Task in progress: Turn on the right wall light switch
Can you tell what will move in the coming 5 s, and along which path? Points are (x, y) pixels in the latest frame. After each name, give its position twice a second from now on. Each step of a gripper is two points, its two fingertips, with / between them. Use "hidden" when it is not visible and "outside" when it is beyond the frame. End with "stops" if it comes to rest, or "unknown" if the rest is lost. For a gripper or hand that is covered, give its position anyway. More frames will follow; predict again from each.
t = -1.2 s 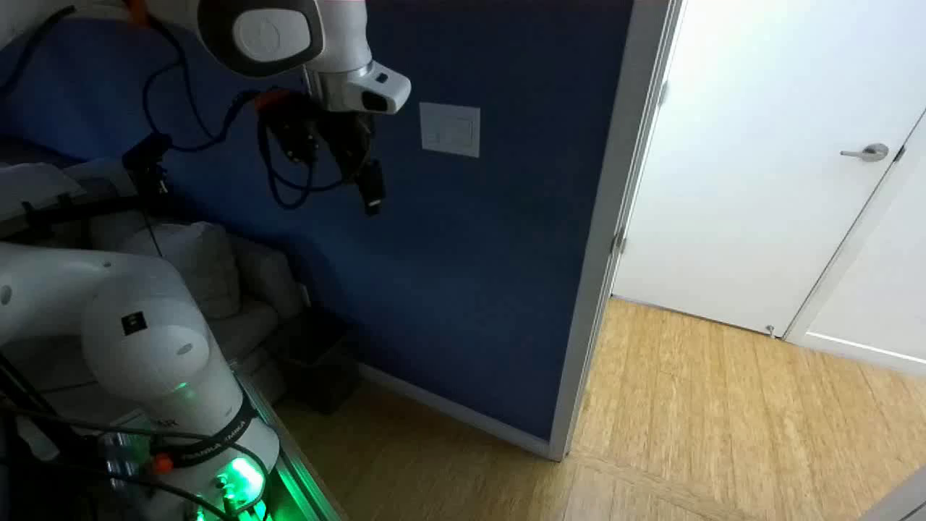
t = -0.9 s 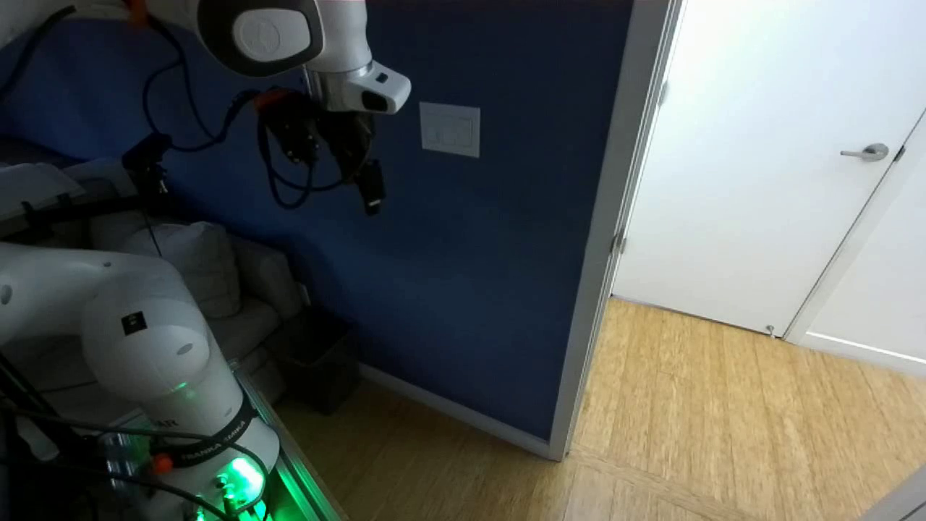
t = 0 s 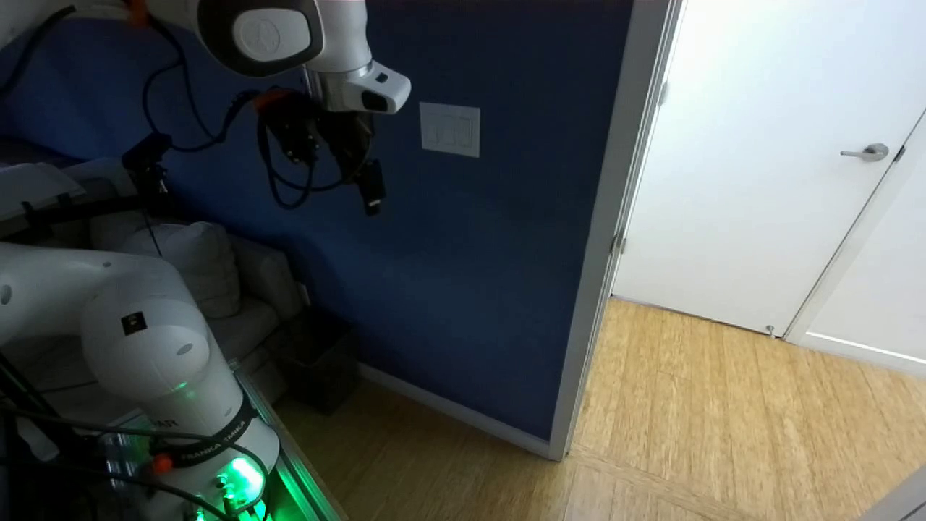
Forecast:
gripper: (374, 214)/(353, 185) (381, 187)/(357, 163) (425, 155)/(404, 138) (444, 143)/(437, 137) (453, 132)/(453, 132) (459, 128)/(459, 127) (460, 128)/(460, 128) (460, 128)/(460, 128) (461, 128)/(461, 127) (464, 127)/(464, 126) (442, 139)/(440, 137)

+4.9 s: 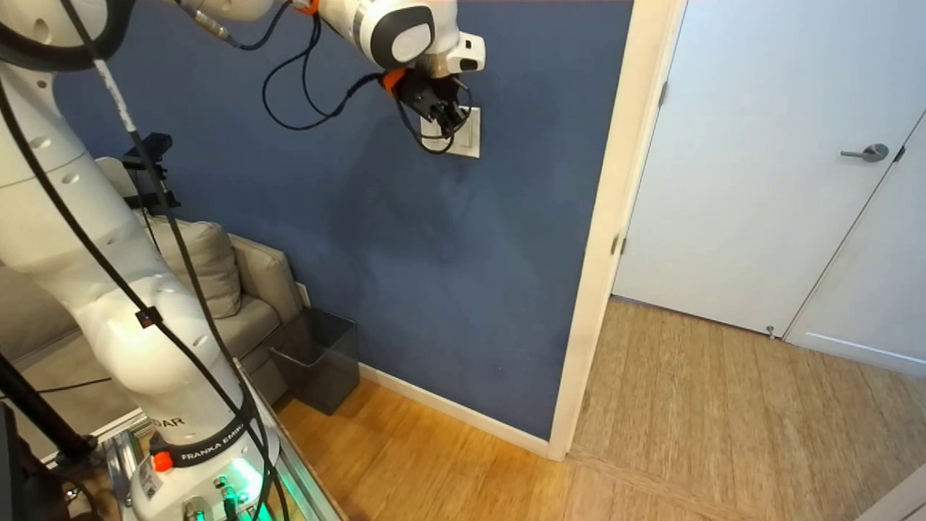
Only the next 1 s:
gripper: (447, 136)/(446, 136) (418, 145)/(405, 136) (383, 145)/(363, 129)

